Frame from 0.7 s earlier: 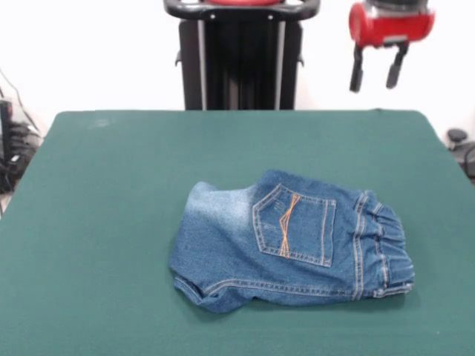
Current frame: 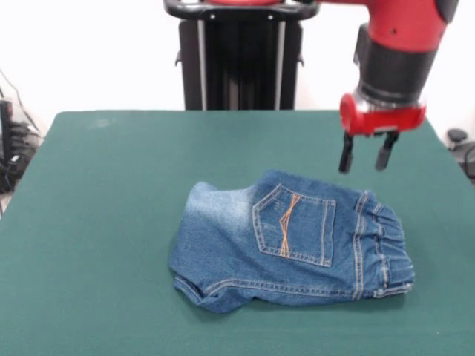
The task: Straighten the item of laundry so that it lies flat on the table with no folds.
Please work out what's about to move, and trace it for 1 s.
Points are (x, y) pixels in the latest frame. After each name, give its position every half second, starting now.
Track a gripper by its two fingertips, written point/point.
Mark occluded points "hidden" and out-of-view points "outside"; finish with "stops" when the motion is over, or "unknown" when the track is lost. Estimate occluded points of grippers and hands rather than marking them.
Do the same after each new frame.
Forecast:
gripper: (379, 171)/(352, 174) (389, 213)/(363, 214) (412, 228)/(384, 228)

